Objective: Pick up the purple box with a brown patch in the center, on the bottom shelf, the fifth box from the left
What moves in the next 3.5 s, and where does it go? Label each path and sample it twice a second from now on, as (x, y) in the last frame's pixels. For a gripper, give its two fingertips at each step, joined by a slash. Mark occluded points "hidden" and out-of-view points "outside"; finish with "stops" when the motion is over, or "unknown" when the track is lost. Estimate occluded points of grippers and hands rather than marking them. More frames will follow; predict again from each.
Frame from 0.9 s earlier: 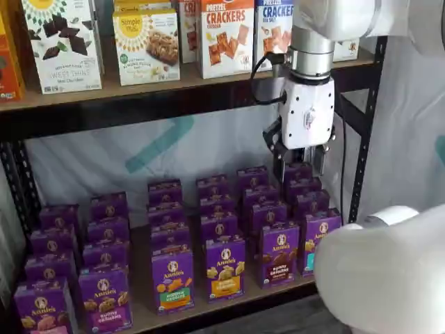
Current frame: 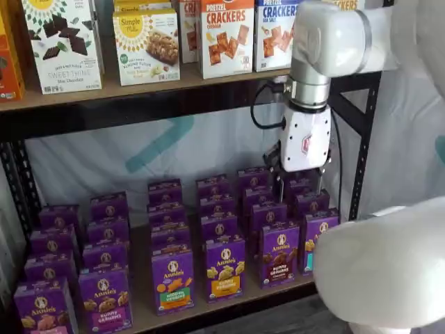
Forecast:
robot gripper: (280, 202)/(318, 195) (280, 222)/(315, 215) (276, 240)/(310, 233) (272, 249)/(305, 242) (269, 254)/(301, 247) (266, 259)/(298, 252) stops

